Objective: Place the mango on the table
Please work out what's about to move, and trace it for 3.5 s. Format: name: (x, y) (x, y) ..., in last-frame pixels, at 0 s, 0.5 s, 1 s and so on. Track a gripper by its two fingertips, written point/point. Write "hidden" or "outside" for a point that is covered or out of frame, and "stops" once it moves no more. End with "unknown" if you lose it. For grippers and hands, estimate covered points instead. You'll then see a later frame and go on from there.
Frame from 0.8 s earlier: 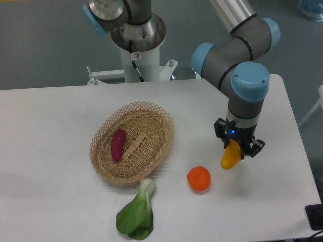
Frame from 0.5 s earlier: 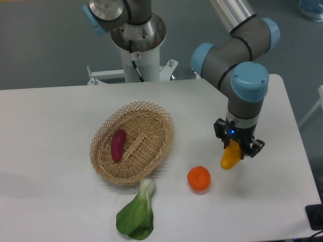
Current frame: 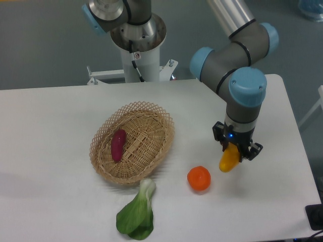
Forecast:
yellow mango: (232, 156) (231, 172) (226, 169) (215, 155) (203, 149) (199, 149) stops
gripper: (237, 156)/(229, 151) (239, 175)/(231, 170) (230, 172)/(222, 167) (222, 155)/(214, 149) (207, 151)/(199, 144) (206, 155)/(188, 137) (207, 155)/(189, 138) (223, 161)/(202, 143)

